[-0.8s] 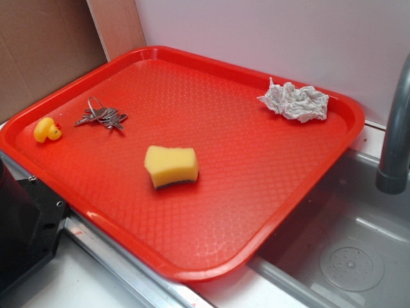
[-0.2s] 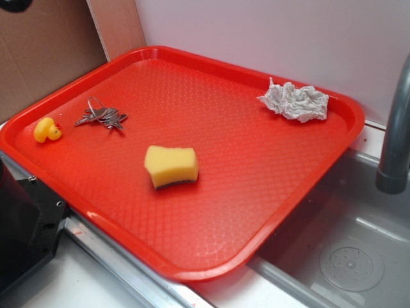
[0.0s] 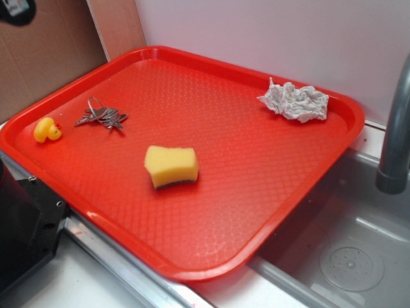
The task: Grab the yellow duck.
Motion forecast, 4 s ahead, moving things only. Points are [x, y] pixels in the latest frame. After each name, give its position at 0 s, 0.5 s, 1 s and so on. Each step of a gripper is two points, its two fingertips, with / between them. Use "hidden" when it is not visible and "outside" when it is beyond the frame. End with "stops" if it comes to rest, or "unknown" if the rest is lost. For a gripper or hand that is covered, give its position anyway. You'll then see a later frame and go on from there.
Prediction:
yellow rubber duck: [47, 130] [47, 130] [47, 130] [47, 130] [47, 130] [47, 130] [47, 131] [58, 117] [80, 73]
robot's right gripper: outside/[23, 19] outside/[32, 69] [16, 96]/[56, 102] [30, 104]/[69, 113] [36, 117]/[73, 128] [34, 131]/[69, 141] [41, 131]/[64, 137] [51, 122]/[76, 128] [83, 75]/[109, 78]

